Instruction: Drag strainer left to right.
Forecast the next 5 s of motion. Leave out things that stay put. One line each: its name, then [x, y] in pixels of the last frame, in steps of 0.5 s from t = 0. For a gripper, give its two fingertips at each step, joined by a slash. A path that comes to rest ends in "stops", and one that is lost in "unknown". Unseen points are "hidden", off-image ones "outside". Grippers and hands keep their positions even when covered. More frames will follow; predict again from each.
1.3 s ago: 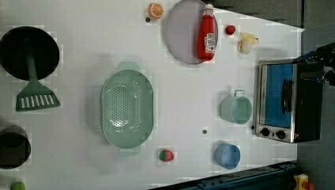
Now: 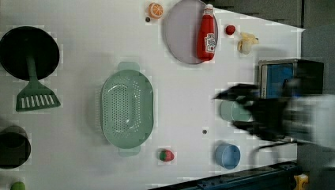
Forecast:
green oval strainer: [127, 109] [127, 109] [127, 109] [132, 111] [132, 110] [134, 110] [152, 105] [174, 100] [194, 98] [206, 98] [211, 98]
black robot gripper: [213, 98]/[231, 124] [163, 103]/[177, 133] [136, 97]/[144, 126] [136, 103]/[140, 128] [134, 99]/[139, 124] [136, 96]/[140, 121] [156, 92]/[159, 117] [178, 88]/[180, 111] [196, 87]/[197, 109] [207, 87]/[209, 109] [227, 79]/[231, 101]

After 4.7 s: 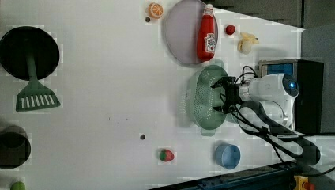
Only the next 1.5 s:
black robot gripper: [210, 87]/[213, 108] [240, 74]/[246, 95] [269, 61]/[279, 82] [295, 50]/[309, 71]

